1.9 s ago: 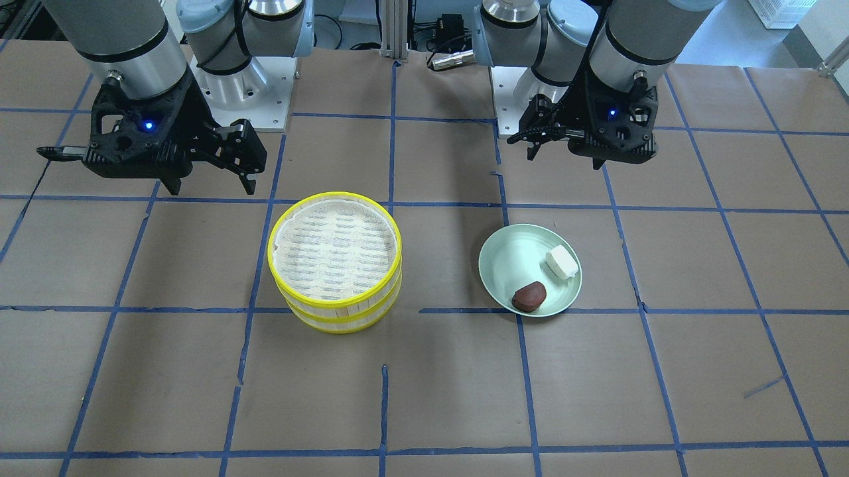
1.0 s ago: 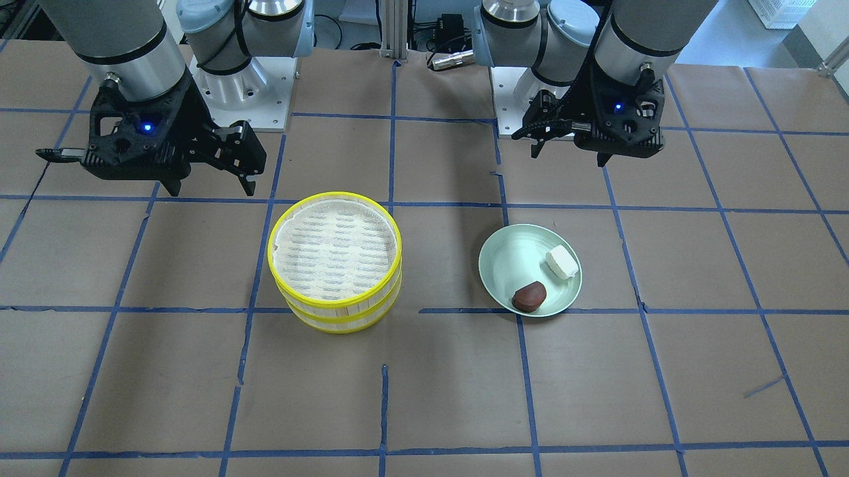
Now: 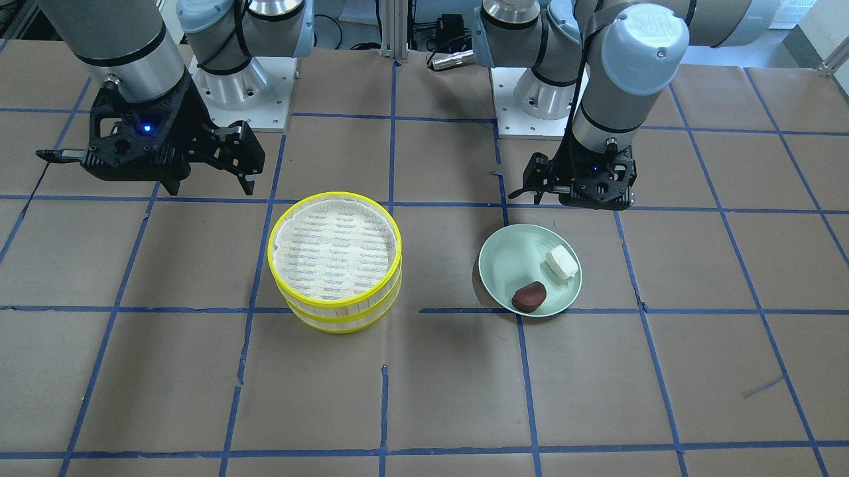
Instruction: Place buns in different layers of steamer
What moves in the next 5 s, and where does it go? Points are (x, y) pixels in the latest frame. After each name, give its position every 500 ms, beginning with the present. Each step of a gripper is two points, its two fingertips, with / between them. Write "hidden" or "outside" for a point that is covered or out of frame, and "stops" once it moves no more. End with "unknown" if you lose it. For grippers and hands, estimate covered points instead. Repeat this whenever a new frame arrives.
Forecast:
yellow-rimmed steamer layer: (334, 254) (334, 254) (334, 254) (334, 254) (334, 254) (334, 254) (336, 254) (336, 254) (328, 249) (291, 241) (222, 228)
white bun: (562, 262) (562, 262) hidden hidden hidden hidden (586, 253) (568, 210) (551, 196) (505, 208) (428, 243)
robot's left gripper: (592, 205)/(537, 200) (596, 232)/(546, 228) (591, 256)/(544, 252) (585, 266)/(542, 262) (579, 265)/(548, 262) (568, 267)/(563, 267) (585, 249)/(580, 249) (578, 205)/(571, 205) (547, 191)/(542, 191) (537, 193)/(531, 192) (455, 235)/(449, 235)
robot's right gripper: (248, 190)/(180, 190) (255, 191)/(189, 191) (259, 201)/(193, 201) (278, 205)/(215, 207) (291, 221)/(234, 224) (298, 230)/(244, 233) (299, 247)/(248, 249) (285, 251)/(259, 251) (267, 247)/(263, 247) (220, 233)/(216, 233) (121, 217)/(116, 217)

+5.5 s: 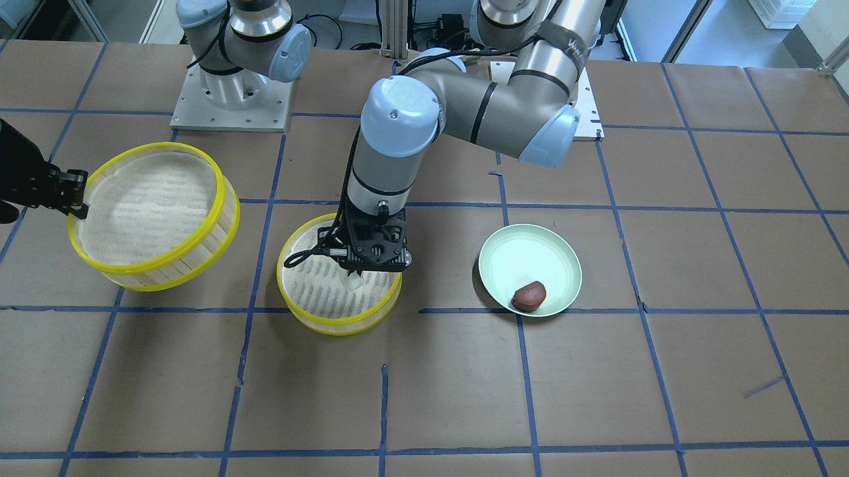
yellow-rimmed steamer layer: (154, 216) (164, 213) (174, 211) (226, 223) (314, 249) (328, 252) (331, 252) (331, 255) stops
white bun: (352, 278) (346, 286) (340, 293) hidden hidden hidden hidden hidden hidden hidden hidden
robot's left gripper: (357, 273)/(352, 273) (349, 277)/(324, 277) (398, 277)/(345, 272) (504, 281)/(450, 275) (535, 272)/(486, 269) (545, 285)/(497, 283) (557, 295)/(510, 292) (556, 300)/(509, 296) (549, 301)/(513, 298) (539, 302)/(529, 302) (535, 289)/(529, 289)
robot's right gripper: (84, 213)/(79, 213) (84, 212)/(79, 212) (92, 211)/(87, 212) (145, 212)/(140, 212) (248, 246)/(243, 246) (262, 246)/(258, 246) (264, 247)/(259, 247) (264, 253)/(260, 253) (265, 254)/(261, 254) (266, 255)/(262, 255) (275, 253)/(270, 253)

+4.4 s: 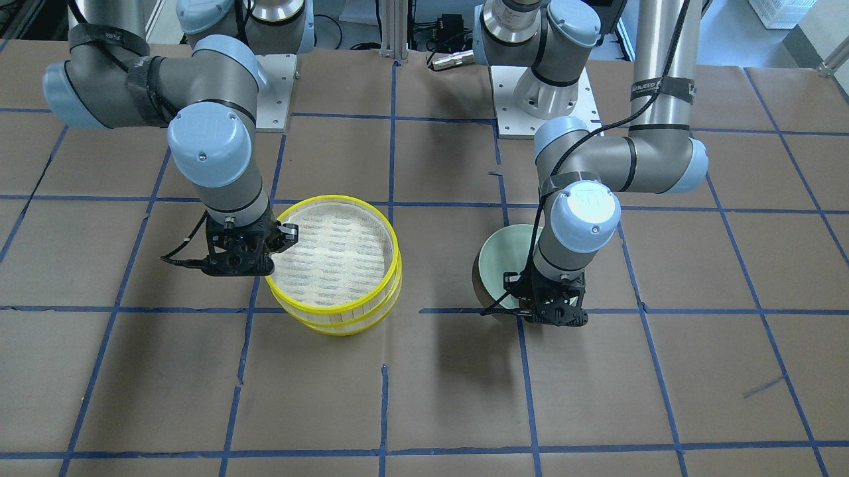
brown bun: hidden hidden hidden (505, 277) (501, 276) (497, 275) (495, 274) (477, 268) (432, 252) (376, 233) (348, 247)
robot's left gripper: (541, 302)/(524, 301) (537, 293)/(532, 293) (525, 280)/(519, 280) (510, 277)/(504, 277) (506, 276)/(500, 276) (500, 274)/(494, 274) (499, 274)/(493, 274) (497, 274)/(491, 274) (458, 261)/(452, 261) (378, 232)/(373, 233) (371, 233)/(337, 236)
robot's right gripper: (266, 255)/(262, 255) (274, 253)/(269, 253) (274, 251)/(270, 251) (271, 253)/(267, 253) (269, 255)/(265, 255) (269, 253)/(264, 253) (288, 252)/(246, 252) (289, 255)/(235, 256) (243, 234)/(181, 231) (214, 204)/(147, 200) (213, 202)/(145, 200)

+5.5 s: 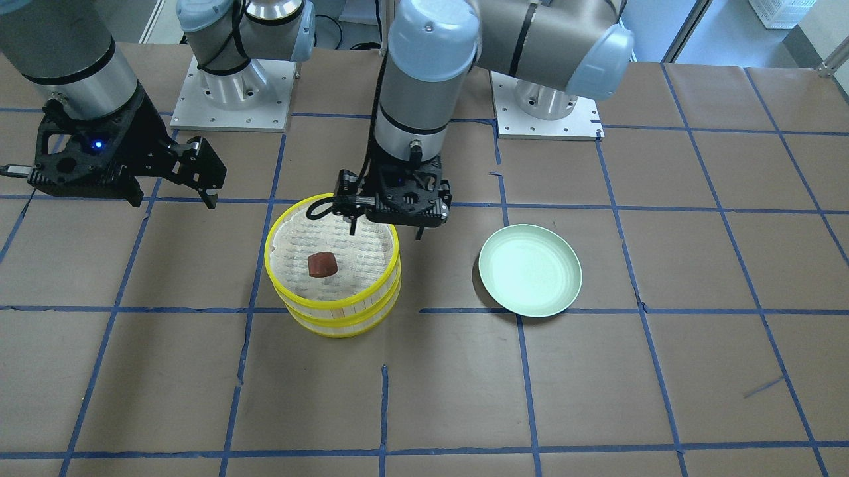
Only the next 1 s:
robot's left gripper: (413, 238)/(353, 234) (544, 235)/(482, 229) (590, 183)/(528, 180)

